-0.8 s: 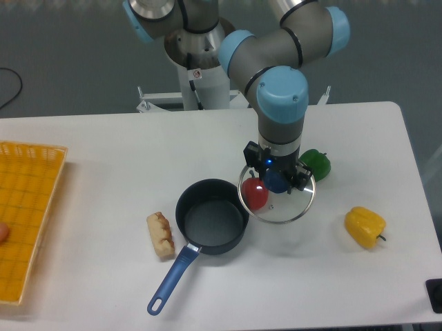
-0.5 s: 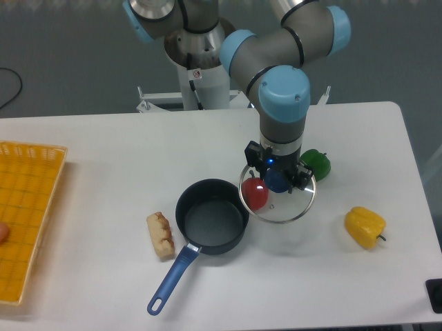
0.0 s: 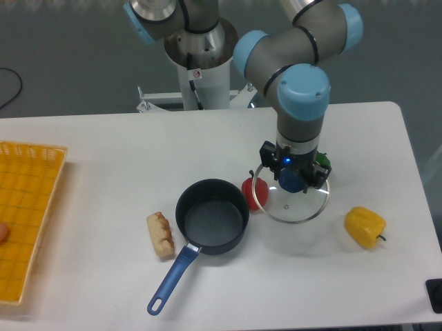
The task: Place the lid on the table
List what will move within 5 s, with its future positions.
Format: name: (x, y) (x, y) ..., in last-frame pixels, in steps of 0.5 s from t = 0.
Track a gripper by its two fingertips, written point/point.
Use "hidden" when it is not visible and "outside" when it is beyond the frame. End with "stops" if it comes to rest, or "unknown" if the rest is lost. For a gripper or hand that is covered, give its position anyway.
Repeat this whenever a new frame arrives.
glass lid with blue knob: (291, 192) (304, 196) (308, 209) (312, 222) (309, 228) (303, 232) (298, 235) (295, 235) (292, 236) stops
gripper: (302, 189)/(280, 179) (316, 192)/(294, 182) (324, 207)/(301, 198) (326, 219)/(303, 212) (324, 227)/(302, 219) (315, 230)/(294, 222) (311, 232)/(290, 224) (308, 232)/(288, 224) (305, 234)/(284, 225) stops

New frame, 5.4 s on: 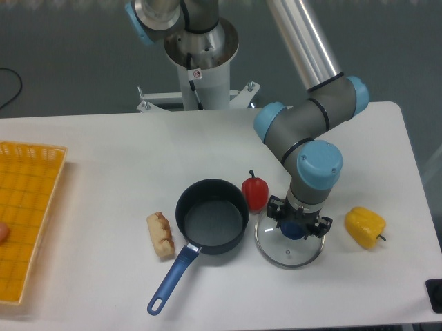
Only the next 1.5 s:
gripper: (303, 235)/(282, 226) (302, 236)/(281, 226) (311, 236)/(276, 221) (320, 231)/(284, 215)

